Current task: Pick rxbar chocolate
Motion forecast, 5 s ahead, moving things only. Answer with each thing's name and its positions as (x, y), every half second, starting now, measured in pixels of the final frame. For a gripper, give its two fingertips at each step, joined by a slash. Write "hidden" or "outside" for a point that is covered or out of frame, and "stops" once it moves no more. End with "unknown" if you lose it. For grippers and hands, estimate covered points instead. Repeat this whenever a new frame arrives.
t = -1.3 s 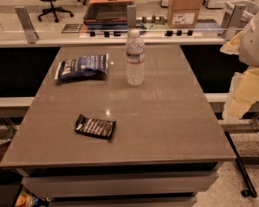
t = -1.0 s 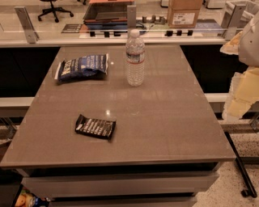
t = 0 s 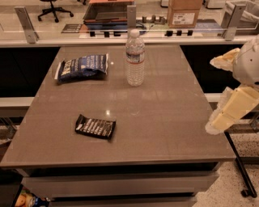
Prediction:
robot gripper: (211, 62)/(210, 131) (187, 75)/(183, 141) (167, 84)/(162, 148) (149, 91)/(143, 155) (138, 94)/(130, 156) (131, 94)/(121, 155) (124, 93)/(111, 152) (121, 96)/(106, 155) (117, 99)/(100, 157) (109, 102)/(94, 154) (99, 112)/(90, 140)

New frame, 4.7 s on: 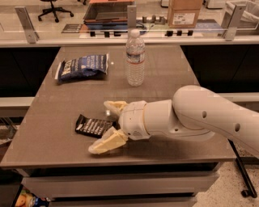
black chocolate RXBAR: (96, 127) (96, 127) (96, 126) (96, 125) (96, 123) (97, 112) (98, 98) (103, 101) (103, 122) stops
robot gripper: (104, 103)/(91, 150) (97, 115)/(90, 137) (91, 123)/(89, 129) (92, 122)/(90, 127) (90, 118)/(89, 122) (94, 103)/(93, 108) (96, 88)/(95, 93) (101, 70)/(100, 75) (108, 53)/(108, 58) (107, 53)/(106, 58) (105, 53)/(104, 58)

